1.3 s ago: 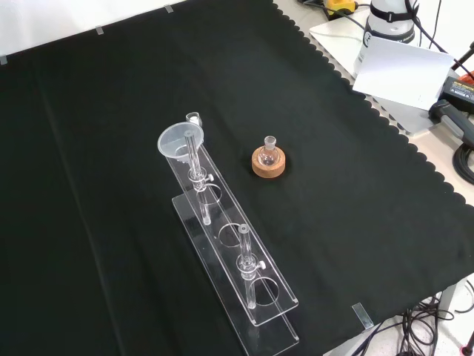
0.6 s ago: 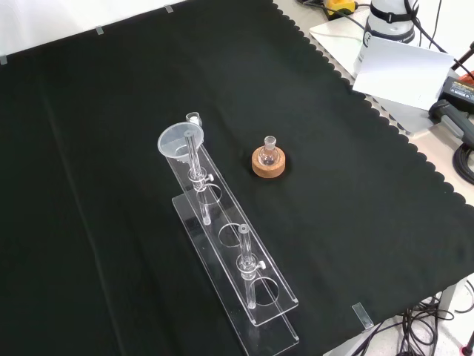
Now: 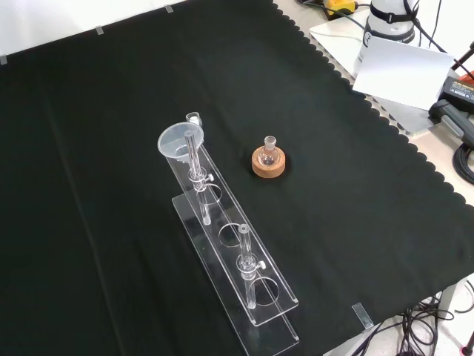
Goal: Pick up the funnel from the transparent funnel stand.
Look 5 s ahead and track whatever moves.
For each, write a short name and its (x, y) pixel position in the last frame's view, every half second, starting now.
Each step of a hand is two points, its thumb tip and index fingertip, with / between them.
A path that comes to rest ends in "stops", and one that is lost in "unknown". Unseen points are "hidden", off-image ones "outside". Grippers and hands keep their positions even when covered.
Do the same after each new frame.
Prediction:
white five-fingered robot hand: outside outside outside (244, 49)/(158, 24) (239, 78)/(153, 65) (234, 107)/(149, 105) (227, 130)/(144, 139) (223, 137)/(141, 153) (220, 143)/(141, 159) (215, 146)/(146, 162) (209, 146)/(148, 160)

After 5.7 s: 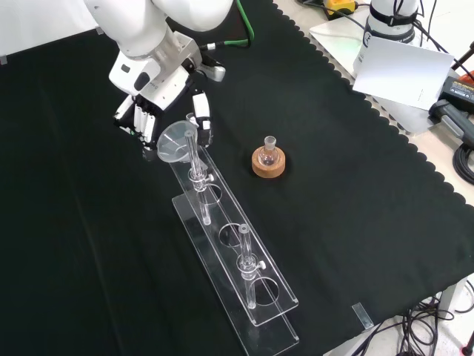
translucent plastic funnel: (179, 145) (180, 146) (181, 146) (181, 146) (181, 146) (181, 145) (182, 139) (182, 134) (182, 127) (181, 117) (182, 106)
white five-fingered robot hand: (205, 145)/(150, 159) (214, 139)/(143, 156) (218, 136)/(139, 156) (216, 136)/(137, 158) (215, 138)/(144, 160) (214, 139)/(152, 160) (214, 134)/(154, 153) (215, 129)/(156, 146) (215, 123)/(158, 139) (214, 113)/(157, 130) (216, 104)/(157, 120)

